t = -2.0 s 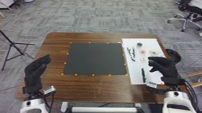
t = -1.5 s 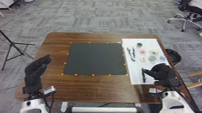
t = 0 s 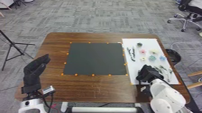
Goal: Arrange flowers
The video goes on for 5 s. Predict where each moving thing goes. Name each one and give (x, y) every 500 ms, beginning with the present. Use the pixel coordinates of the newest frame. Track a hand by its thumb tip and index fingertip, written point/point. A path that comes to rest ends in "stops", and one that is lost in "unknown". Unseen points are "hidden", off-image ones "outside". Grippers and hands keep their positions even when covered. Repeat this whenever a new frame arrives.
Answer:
slender dark green sprig: (140, 78) (139, 73) (133, 69) (109, 64) (94, 56) (81, 58) (80, 65) (80, 68) (80, 68) (80, 69) (80, 70)
left robot hand: (45, 64)/(50, 58) (44, 64)/(50, 58) (42, 64)/(48, 58) (37, 61)/(42, 56) (40, 57)/(45, 51) (44, 53)/(50, 48) (47, 54)/(52, 49) (50, 62)/(56, 57) (54, 62)/(60, 58) (53, 64)/(58, 60) (50, 67)/(55, 63)
right robot hand: (137, 78)/(139, 74) (136, 74)/(139, 71) (131, 70)/(133, 67) (108, 65)/(110, 61) (93, 57)/(95, 53) (80, 60)/(82, 56) (79, 67)/(80, 64) (78, 69)/(80, 66) (78, 68)/(81, 64) (81, 68)/(80, 63) (85, 70)/(79, 62)

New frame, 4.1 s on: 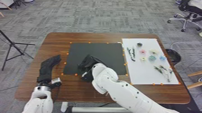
left robot hand: (55, 62)/(61, 57) (52, 65)/(58, 60) (50, 67)/(55, 63) (50, 67)/(55, 63) (50, 67)/(55, 63) (51, 67)/(56, 63) stops
right robot hand: (78, 67)/(81, 64) (82, 69)/(80, 63) (85, 70)/(79, 62) (87, 76)/(83, 69) (78, 78)/(72, 73) (75, 77)/(69, 72) (82, 73)/(75, 68) (86, 76)/(77, 72) (83, 76)/(75, 72) (80, 74)/(72, 69) (76, 75)/(69, 70)

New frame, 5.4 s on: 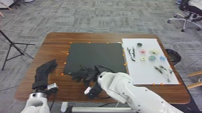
right robot hand: (75, 79)/(68, 74) (73, 82)/(67, 76) (73, 78)/(67, 73) (74, 76)/(67, 69) (74, 78)/(66, 72) (76, 75)/(69, 69) (77, 74)/(70, 68) (79, 73)/(72, 65) stops

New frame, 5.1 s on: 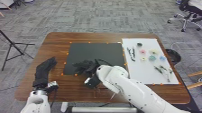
branching leafy green sprig: (164, 73) (164, 73) (164, 73) (164, 73) (164, 73) (161, 68) (156, 61) (134, 57) (104, 56) (96, 61) (95, 59)
right robot hand: (78, 73)/(72, 65) (104, 56)/(91, 47) (170, 50)/(156, 37) (172, 69)/(160, 59) (164, 74)/(163, 68) (157, 69)/(162, 65) (154, 62)/(158, 58) (133, 57)/(136, 53) (104, 57)/(106, 53) (96, 63)/(98, 59) (94, 61)/(96, 57)

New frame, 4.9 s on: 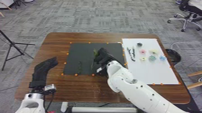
branching leafy green sprig: (95, 59) (94, 61) (94, 63) (93, 64) (91, 65) (89, 67) stops
right robot hand: (94, 61)/(96, 56) (94, 62)/(96, 58) (93, 63)/(95, 59) (92, 64)/(94, 59) (90, 61)/(95, 55) (90, 56)/(92, 50) (90, 62)/(84, 56) (91, 72)/(84, 66) (93, 71)/(86, 64) (94, 65)/(88, 58) (96, 63)/(92, 57)

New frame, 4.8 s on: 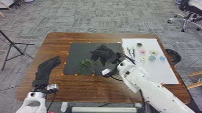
left robot hand: (56, 65)/(61, 61) (42, 65)/(45, 60) (45, 65)/(49, 61) (46, 65)/(51, 61) (47, 65)/(52, 61) (47, 65)/(52, 61) (48, 65)/(53, 61) stops
right robot hand: (94, 60)/(91, 52) (98, 69)/(95, 65) (96, 73)/(92, 68) (96, 73)/(91, 68) (95, 73)/(89, 68) (93, 73)/(87, 68) (91, 72)/(84, 66) (90, 72)/(82, 67) (92, 76)/(81, 73) (94, 76)/(85, 73) (95, 73)/(85, 66)

